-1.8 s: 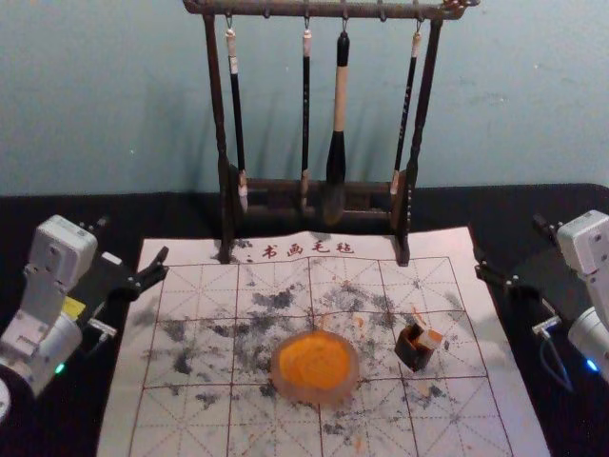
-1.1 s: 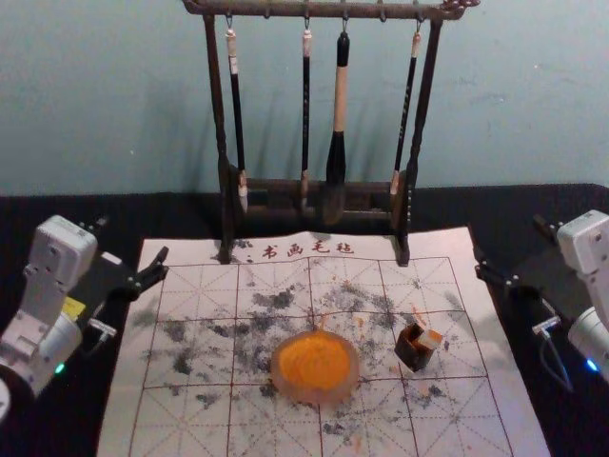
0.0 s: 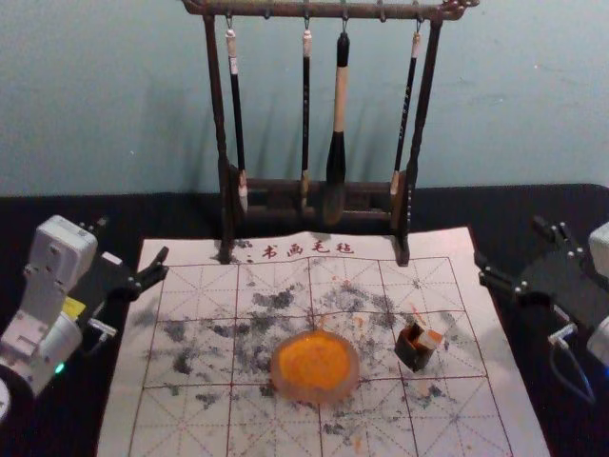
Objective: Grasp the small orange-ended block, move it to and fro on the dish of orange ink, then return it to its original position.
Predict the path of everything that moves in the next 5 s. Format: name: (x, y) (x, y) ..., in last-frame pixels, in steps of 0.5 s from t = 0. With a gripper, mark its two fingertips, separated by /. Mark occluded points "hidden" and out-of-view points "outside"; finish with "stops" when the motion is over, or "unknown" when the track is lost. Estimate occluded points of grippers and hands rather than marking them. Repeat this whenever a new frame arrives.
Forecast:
robot's right gripper: (479, 254)/(533, 220) (451, 311)/(496, 265) (426, 359)/(462, 307) (419, 358)/(454, 310) (419, 359)/(453, 313) (421, 366)/(454, 318) (422, 366)/(454, 318) (424, 360)/(450, 322) (433, 348)/(443, 334) (439, 344)/(442, 340) (439, 344)/(442, 340)

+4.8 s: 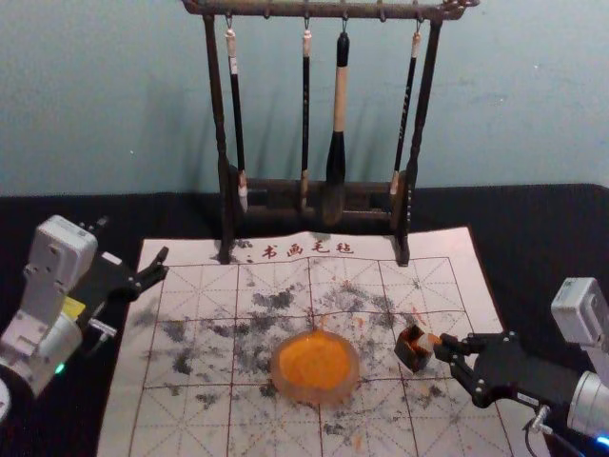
small orange-ended block: (422, 347) (425, 340) (433, 324) (435, 307) (410, 300) (376, 315) (347, 333) (337, 347) (329, 354) (321, 360) (316, 353)
robot's right gripper: (439, 344)/(442, 340) (442, 337)/(445, 333) (453, 321)/(456, 317) (459, 304)/(463, 299) (429, 297)/(432, 292) (389, 304)/(392, 298) (359, 325)/(361, 320) (349, 337)/(350, 332) (340, 345)/(341, 339) (330, 349)/(332, 344) (325, 339)/(326, 334)

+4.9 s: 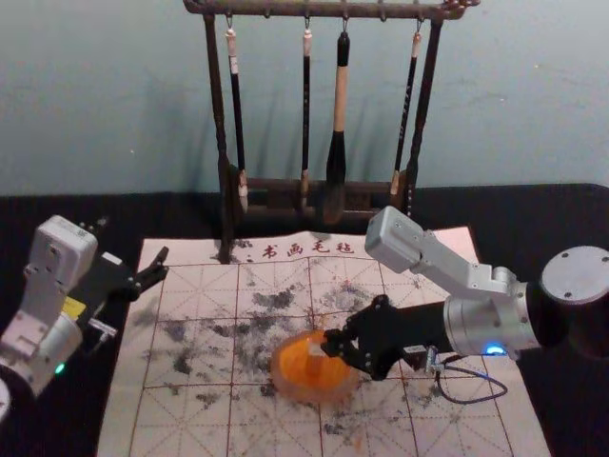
small orange-ended block: (315, 355) (322, 345) (328, 340) (327, 353) (324, 362) (319, 355) (324, 346) (331, 346) (328, 358) (319, 354) (321, 342)
robot's right gripper: (325, 343)/(326, 337) (330, 325)/(332, 320) (341, 328)/(343, 323) (346, 344)/(347, 339) (333, 353)/(334, 348) (328, 347)/(329, 341) (332, 331)/(334, 326) (344, 333)/(345, 328) (340, 349)/(341, 344) (326, 343)/(328, 338) (329, 328)/(331, 323)

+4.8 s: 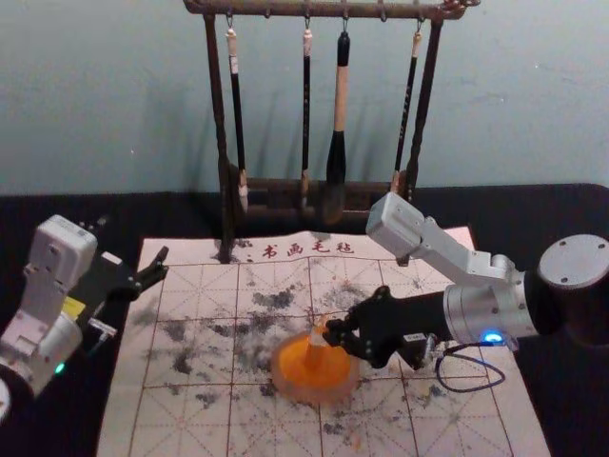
small orange-ended block: (317, 345) (326, 338) (332, 351) (327, 365) (319, 358) (321, 342) (330, 340) (334, 353) (332, 351) (352, 330) (392, 315)
robot's right gripper: (327, 333)/(329, 328) (337, 326)/(338, 321) (345, 341)/(346, 336) (336, 359)/(337, 354) (328, 348)/(329, 343) (330, 331)/(332, 326) (342, 324)/(343, 320) (347, 343)/(348, 338) (342, 341)/(343, 336) (366, 318)/(368, 313) (412, 301)/(414, 297)

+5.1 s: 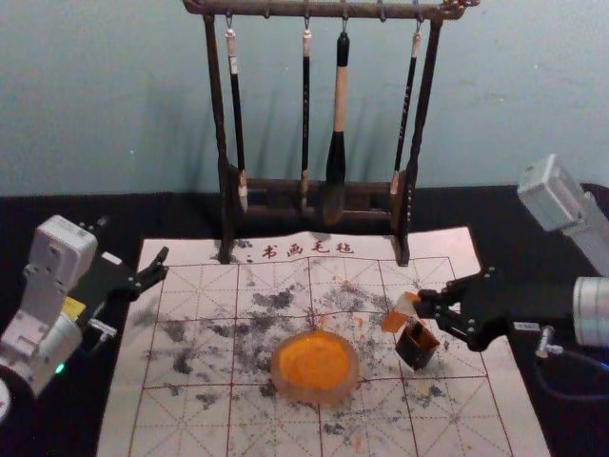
small orange-ended block: (401, 312) (427, 319) (442, 323) (441, 324) (436, 328) (432, 332) (429, 336) stops
robot's right gripper: (419, 302)/(421, 297) (451, 312)/(454, 307) (463, 313)/(466, 309) (459, 312)/(462, 308) (453, 318)/(455, 313) (444, 327)/(446, 323) (441, 329)/(444, 325) (439, 330)/(441, 326) (438, 329)/(440, 325) (438, 330)/(441, 325) (428, 340)/(443, 315)

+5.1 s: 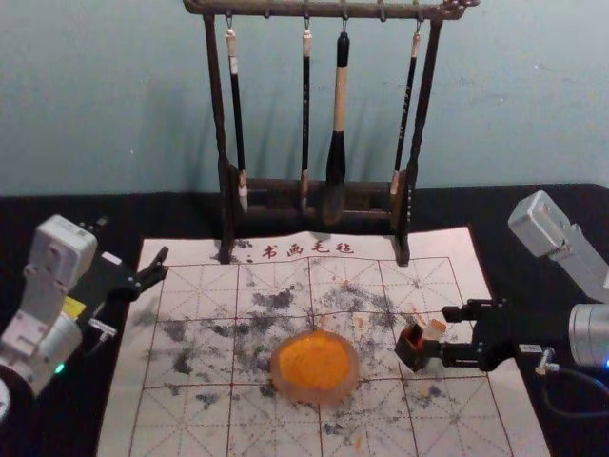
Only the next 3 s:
robot's right gripper: (427, 342)/(444, 313) (424, 350)/(450, 305) (433, 272)/(476, 235) (499, 255)/(560, 228) (502, 263)/(563, 238) stops

